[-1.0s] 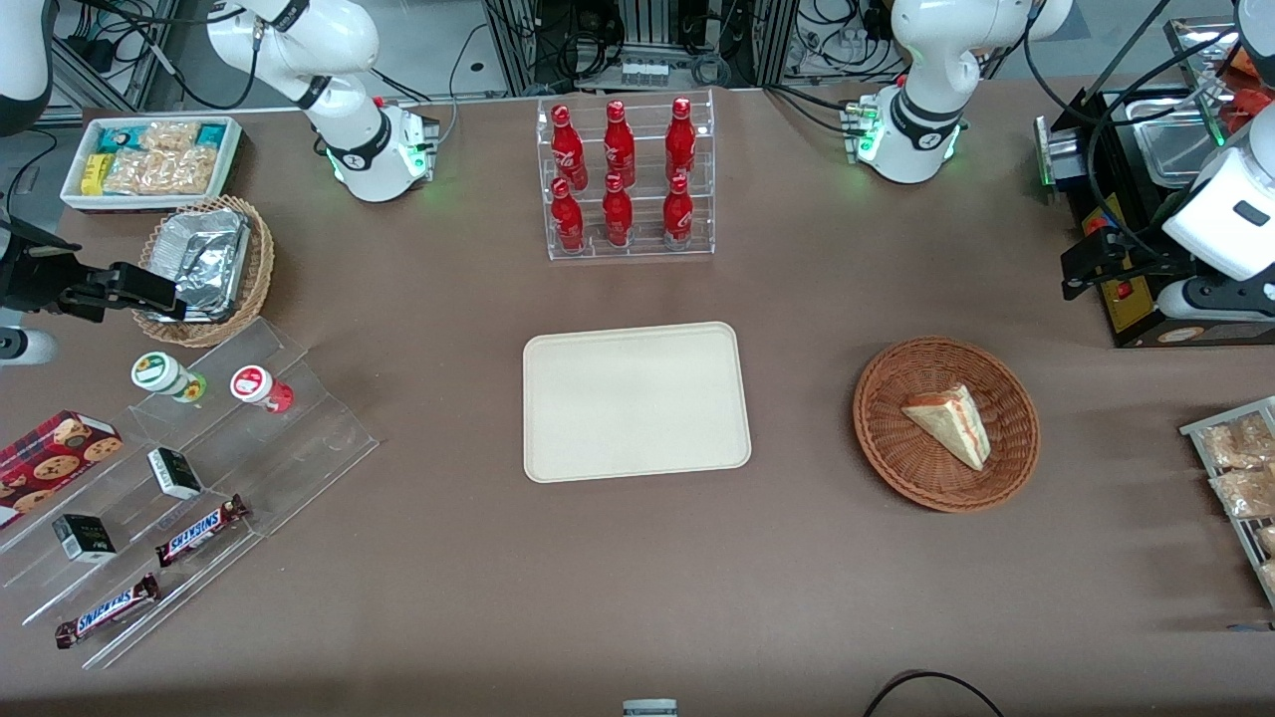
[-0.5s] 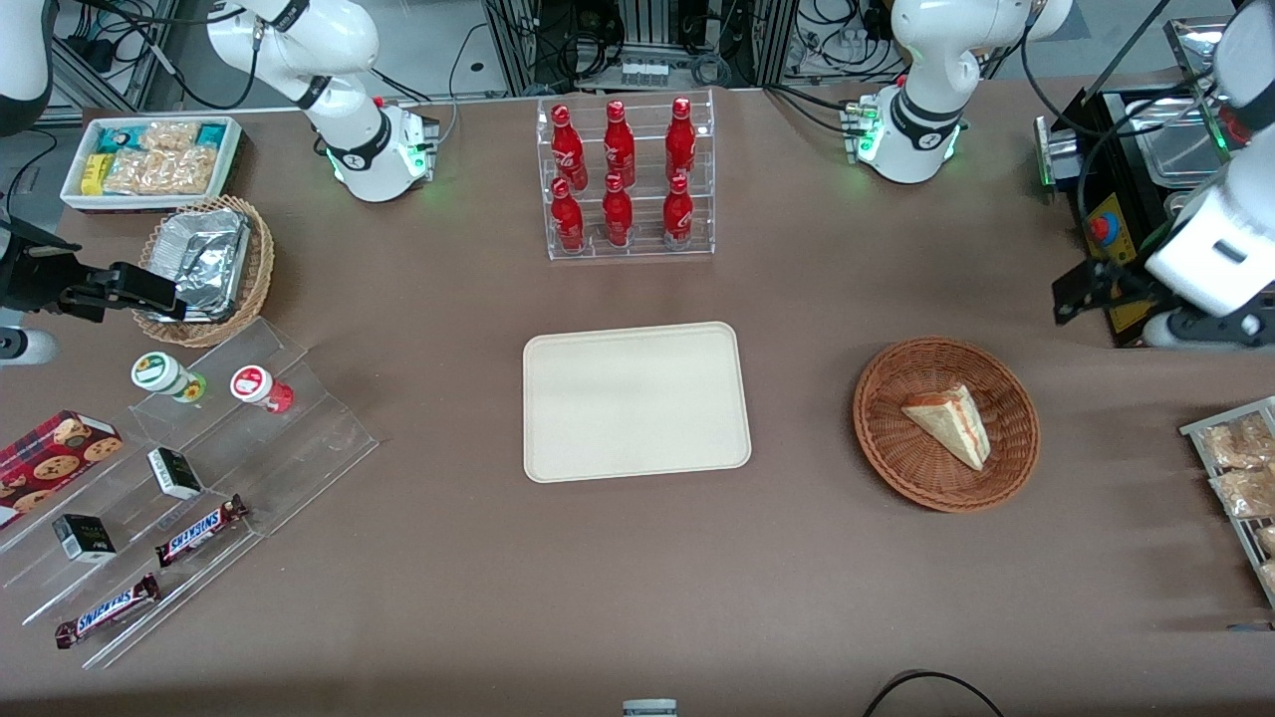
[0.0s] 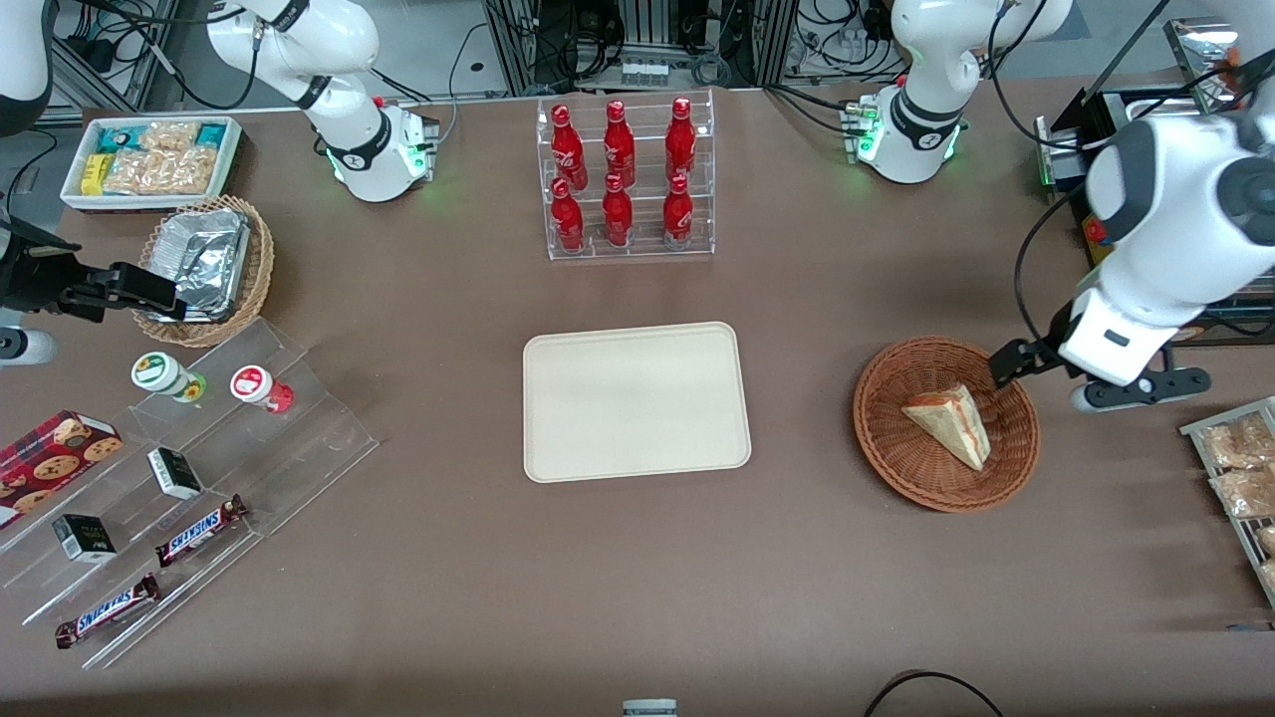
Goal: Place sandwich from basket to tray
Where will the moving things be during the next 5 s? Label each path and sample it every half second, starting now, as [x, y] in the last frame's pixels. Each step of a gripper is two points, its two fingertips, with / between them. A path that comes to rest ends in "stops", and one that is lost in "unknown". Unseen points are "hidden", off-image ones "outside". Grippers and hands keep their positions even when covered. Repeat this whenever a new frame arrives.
triangular sandwich: [952, 424] [952, 424] [952, 424] [952, 424] [952, 424] [949, 426] [917, 429] [809, 413] [721, 397] [643, 382] [638, 384]
gripper: [999, 383]/[1066, 372] [974, 396]/[1020, 366] [957, 406]/[999, 374] [942, 421]/[981, 389] [934, 420]/[970, 390] [945, 417]/[959, 405] [925, 411]/[933, 406] [795, 381]/[805, 378] [688, 364]/[697, 363] [641, 352]/[650, 351] [635, 358]/[643, 358]

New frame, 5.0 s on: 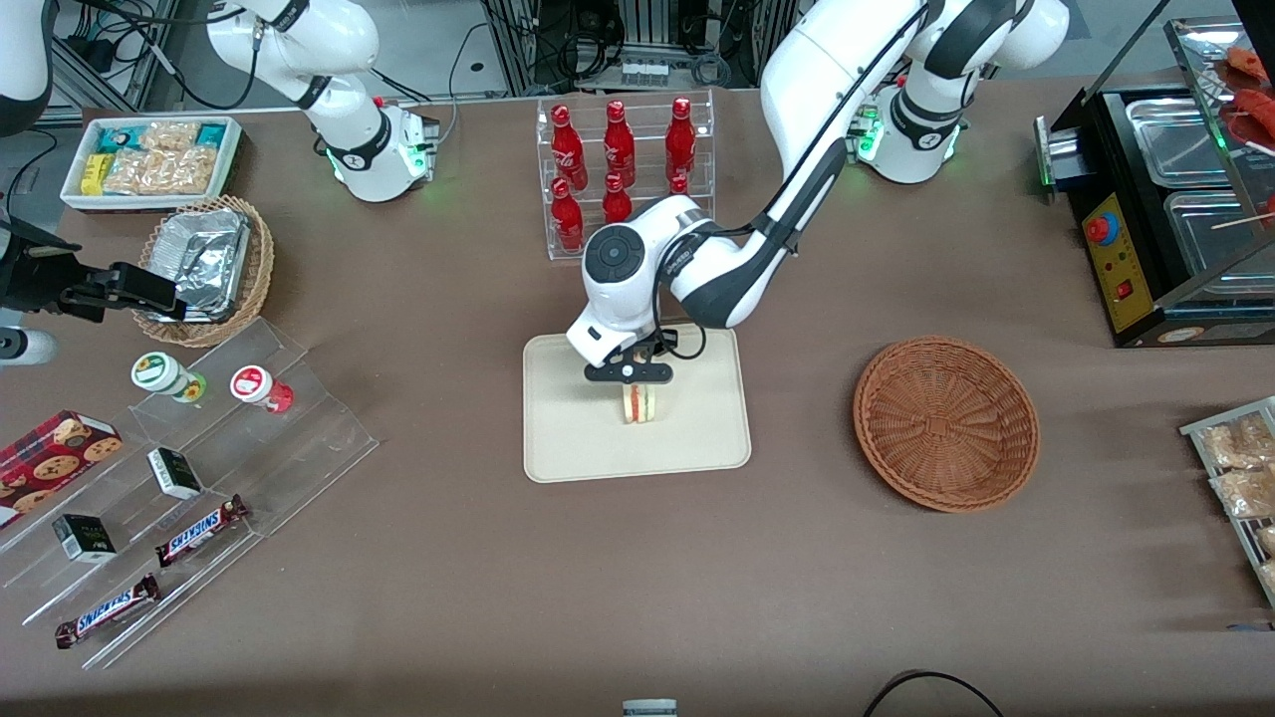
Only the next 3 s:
gripper: [635, 358]/[643, 358] [631, 369]/[641, 369] [610, 365]/[657, 363] [683, 359]/[748, 345] [822, 336]/[897, 320] [948, 320]/[1028, 312] [1020, 294]/[1104, 292]

